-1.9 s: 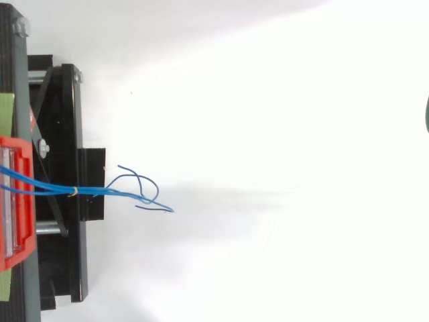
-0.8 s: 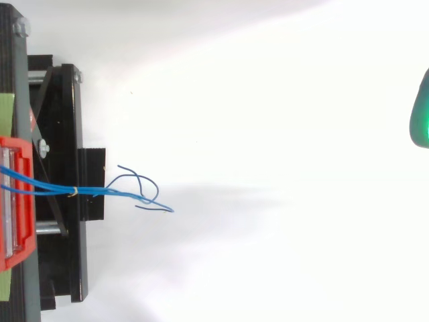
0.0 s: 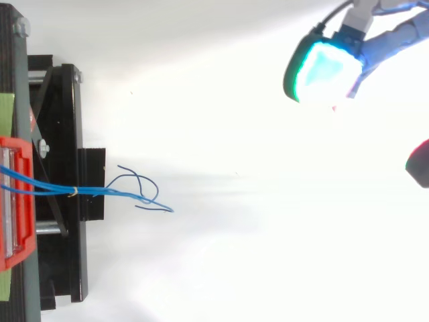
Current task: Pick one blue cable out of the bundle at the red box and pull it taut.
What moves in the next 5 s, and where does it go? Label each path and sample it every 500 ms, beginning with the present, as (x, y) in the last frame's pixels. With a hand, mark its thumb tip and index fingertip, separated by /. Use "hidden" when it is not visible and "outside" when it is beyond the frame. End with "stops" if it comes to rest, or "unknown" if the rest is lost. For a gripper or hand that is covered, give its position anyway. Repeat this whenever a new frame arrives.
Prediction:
robot hand: (407, 160)/(316, 113) (317, 129)/(275, 76) (225, 152)/(197, 105) (195, 163)/(172, 115) (139, 217)/(118, 174) (100, 240)/(78, 205) (94, 245)/(74, 210) (87, 246)/(68, 210) (84, 241)/(62, 203) (85, 221)/(66, 189) (82, 209)/(72, 192)

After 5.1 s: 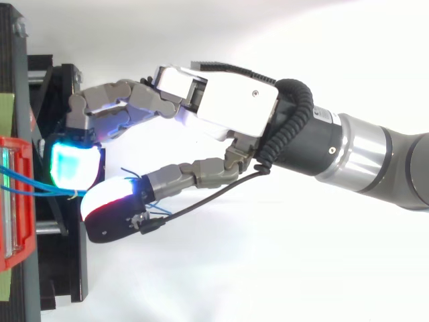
blue cable bundle: (88, 193) (88, 193) (87, 193) (87, 193) (87, 193) (87, 193) (82, 187) (82, 188) (89, 193) (100, 200) (107, 202)
robot hand: (82, 207)/(74, 193) (79, 220)/(70, 193) (75, 216)/(68, 193) (64, 208)/(63, 193) (68, 217)/(63, 195) (68, 214)/(64, 197) (66, 206)/(64, 197) (68, 204)/(68, 201) (76, 210)/(75, 206) (98, 218)/(97, 215) (114, 220)/(113, 218)

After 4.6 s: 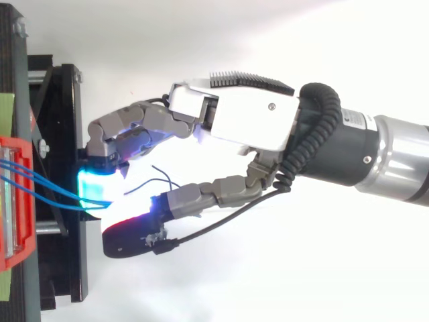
blue cable bundle: (103, 201) (108, 202) (113, 203) (115, 204) (115, 205) (116, 207) (122, 208) (122, 208) (119, 208) stops
robot hand: (103, 219)/(101, 217) (117, 220)/(115, 218) (126, 221)/(124, 220) (127, 222)/(125, 222) (124, 225)/(122, 223) (119, 229)/(117, 225) (119, 230)/(118, 225) (119, 230)/(120, 225) (118, 229)/(120, 224) (117, 228)/(119, 224) (114, 227)/(116, 224)

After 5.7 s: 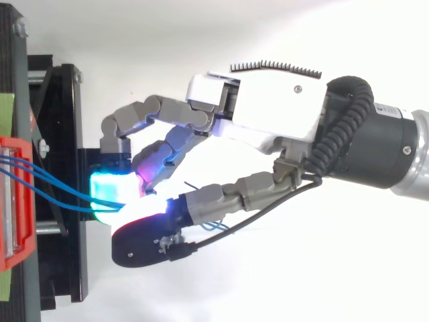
robot hand: (111, 226)/(113, 225) (110, 227)/(110, 225) (111, 233)/(107, 226) (111, 240)/(104, 228) (115, 247)/(105, 227) (116, 250)/(105, 226) (110, 240)/(107, 226) (110, 242)/(109, 227) (109, 248)/(111, 229) (108, 235)/(111, 228) (109, 244)/(111, 229)

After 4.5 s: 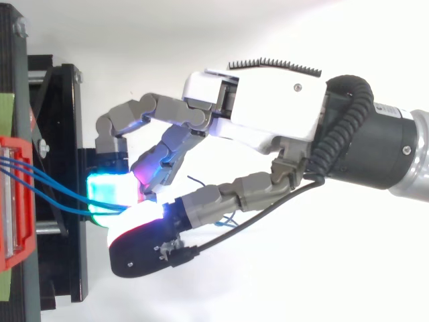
robot hand: (108, 235)/(111, 228) (109, 244)/(111, 229) (109, 245)/(111, 230) (108, 239)/(111, 230) (114, 248)/(109, 231) (116, 252)/(109, 232) (112, 241)/(114, 231) (115, 244)/(116, 232) (114, 244)/(118, 232) (113, 242)/(121, 232) (111, 240)/(123, 232)

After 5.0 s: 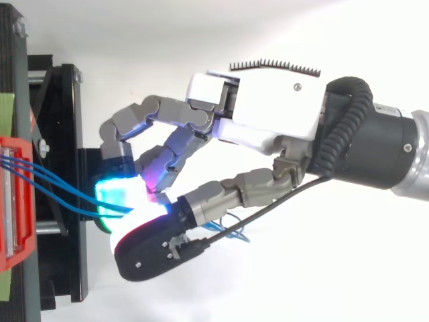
robot hand: (111, 240)/(123, 232) (115, 244)/(122, 233) (120, 250)/(121, 232) (119, 248)/(119, 231) (109, 232)/(119, 232) (123, 249)/(118, 233) (121, 254)/(118, 233) (117, 247)/(118, 233) (114, 240)/(118, 232) (113, 237)/(118, 232) (115, 241)/(117, 233)

